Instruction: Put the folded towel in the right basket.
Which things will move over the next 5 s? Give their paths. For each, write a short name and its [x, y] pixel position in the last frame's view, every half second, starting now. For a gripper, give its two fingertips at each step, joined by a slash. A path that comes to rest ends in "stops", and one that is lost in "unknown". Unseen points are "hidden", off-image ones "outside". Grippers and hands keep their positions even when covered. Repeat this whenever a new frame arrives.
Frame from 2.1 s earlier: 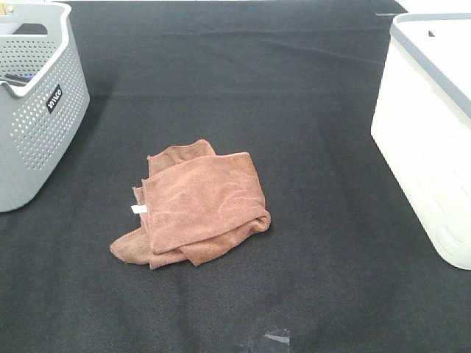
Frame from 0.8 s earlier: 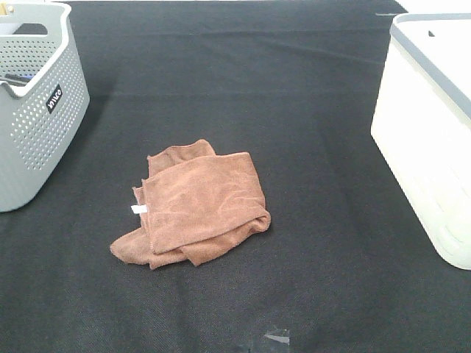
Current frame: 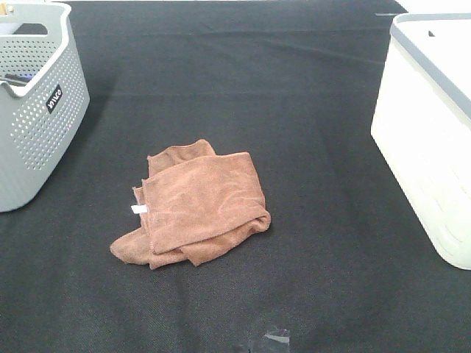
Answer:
folded brown towel: [196, 205] [196, 205] [196, 205] [196, 205] [196, 205] [196, 205] [196, 205] [196, 205] [195, 205] [194, 205] [177, 217]
black robot gripper: outside outside outside outside outside outside outside [233, 158]/[290, 170] [215, 167]/[272, 181] [197, 175]/[253, 192] [178, 210]/[189, 206]

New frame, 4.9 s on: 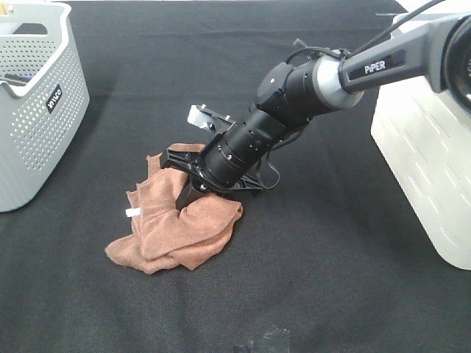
folded brown towel: [177, 215] [188, 176] [206, 114] hidden hidden hidden hidden hidden hidden hidden hidden
black robot gripper: [179, 208]/[191, 204] [180, 158]/[189, 154] [189, 87]/[197, 83] outside outside outside outside outside outside outside outside

